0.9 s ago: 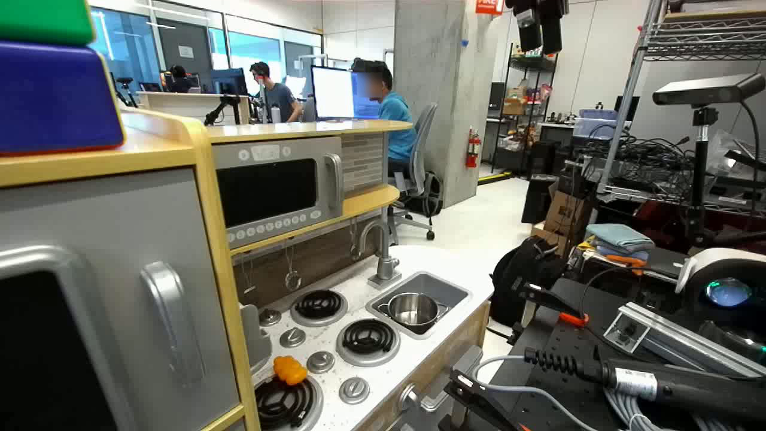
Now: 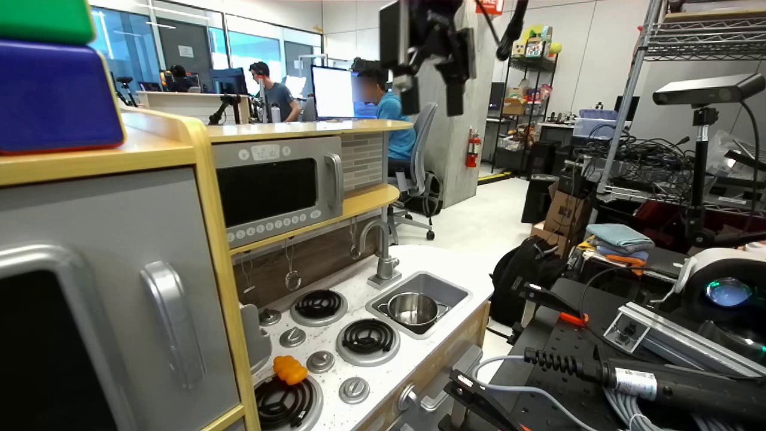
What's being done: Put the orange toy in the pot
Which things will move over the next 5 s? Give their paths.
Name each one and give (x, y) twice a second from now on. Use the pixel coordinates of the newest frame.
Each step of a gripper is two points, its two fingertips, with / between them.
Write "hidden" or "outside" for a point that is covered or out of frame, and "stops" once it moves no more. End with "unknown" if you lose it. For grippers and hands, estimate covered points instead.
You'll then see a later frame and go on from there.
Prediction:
orange toy: (290, 370) (290, 370) (290, 370) (290, 370) (290, 370) (290, 370) (290, 370) (290, 370) (289, 369) (306, 354) (360, 322)
gripper: (459, 113)/(419, 112) (370, 222)/(322, 244) (351, 288)/(306, 318) (349, 291)/(305, 322) (341, 316)/(290, 333) (329, 329)/(279, 335) (318, 346)/(268, 353) (315, 360)/(266, 369) (299, 366)/(277, 370) (308, 356)/(286, 360) (371, 319)/(354, 320)

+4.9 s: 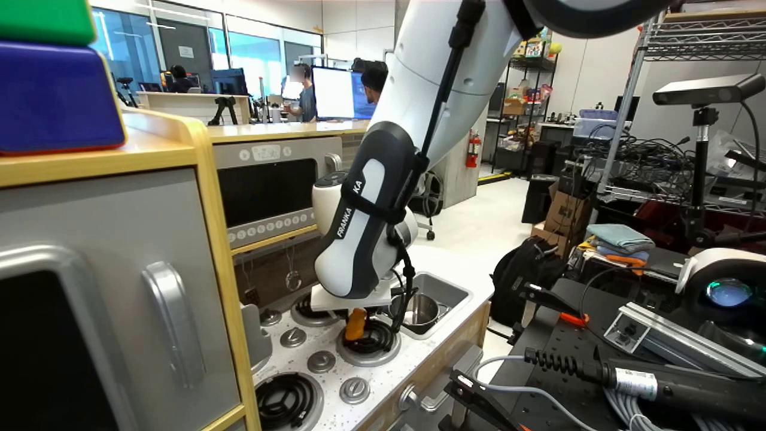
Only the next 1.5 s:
orange toy: (356, 323) (394, 315) (424, 321) (425, 321)
gripper: (367, 322)/(349, 324) (410, 311)/(395, 312) (435, 299)/(421, 301) (416, 288)/(400, 290)

